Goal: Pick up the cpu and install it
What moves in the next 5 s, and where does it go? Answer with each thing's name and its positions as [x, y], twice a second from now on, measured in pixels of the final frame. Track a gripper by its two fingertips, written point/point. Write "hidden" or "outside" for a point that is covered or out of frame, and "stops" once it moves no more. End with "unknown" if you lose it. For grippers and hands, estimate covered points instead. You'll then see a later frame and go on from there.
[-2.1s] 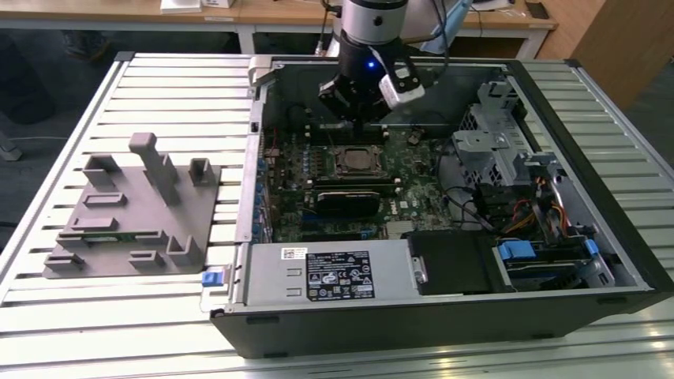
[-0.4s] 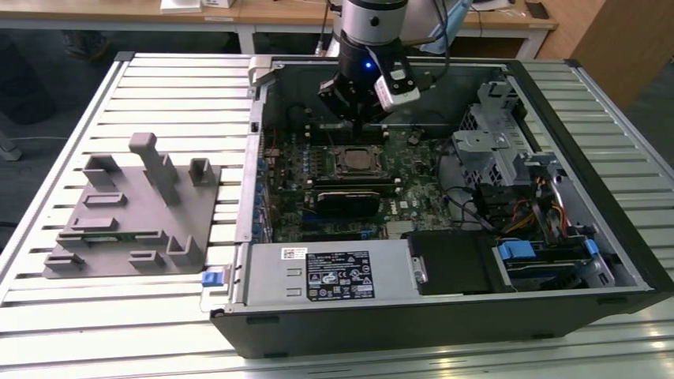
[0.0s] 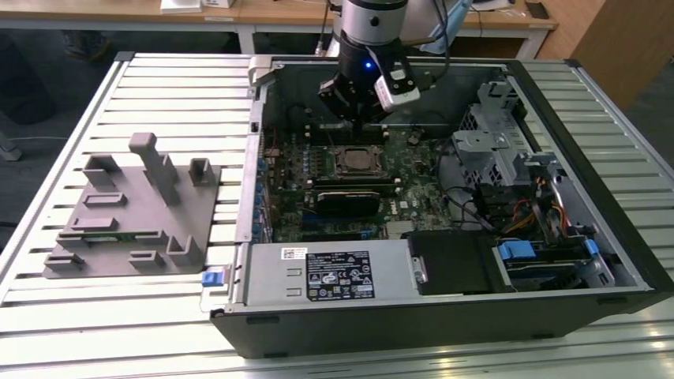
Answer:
gripper: [356, 141]/[355, 141] [356, 141]/[355, 141] [356, 137]/[356, 137] [355, 136]/[355, 136] [348, 136]/[348, 136] [346, 136]/[346, 136] [346, 133]/[345, 133] [337, 133]/[337, 133] [332, 133]/[331, 133] stops

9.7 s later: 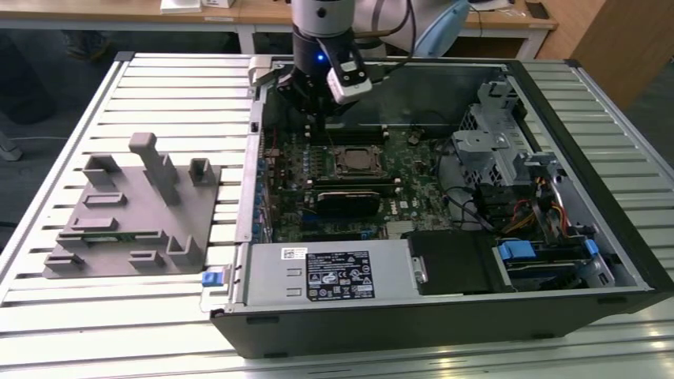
metal CPU socket lever: [330, 137] [330, 137] [330, 137] [330, 137] [330, 137] [330, 137] [330, 136] [332, 136] [334, 135] [342, 136] [351, 139]
gripper: [321, 136]/[320, 136] [319, 135]/[319, 135] [319, 135]/[319, 135] [318, 134]/[318, 134] [317, 132]/[317, 132] [317, 130]/[317, 130] [319, 130]/[319, 130] [323, 129]/[323, 129] [329, 129]/[329, 129] [336, 129]/[336, 129] [340, 129]/[339, 129]

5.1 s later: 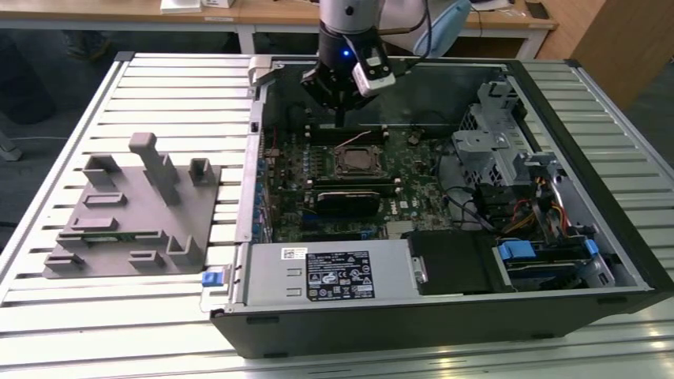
gripper: [340, 129]/[339, 129] [340, 129]/[339, 129] [340, 130]/[340, 130] [342, 132]/[341, 132] [346, 133]/[346, 133] [349, 135]/[349, 135] [350, 138]/[349, 137] [352, 138]/[351, 138] [353, 138]/[353, 138] stops

